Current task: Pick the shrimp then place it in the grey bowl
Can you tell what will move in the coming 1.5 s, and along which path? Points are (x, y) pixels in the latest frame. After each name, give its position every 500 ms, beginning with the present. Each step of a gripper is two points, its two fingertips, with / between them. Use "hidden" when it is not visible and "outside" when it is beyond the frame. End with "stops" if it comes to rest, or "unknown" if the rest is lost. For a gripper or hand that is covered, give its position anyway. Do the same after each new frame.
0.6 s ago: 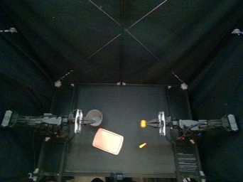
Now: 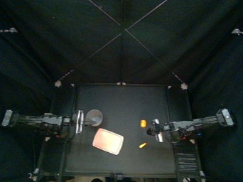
right gripper: (147, 132)/(147, 133) (144, 137)/(145, 142) (142, 140)/(143, 147) (140, 142)/(142, 149)

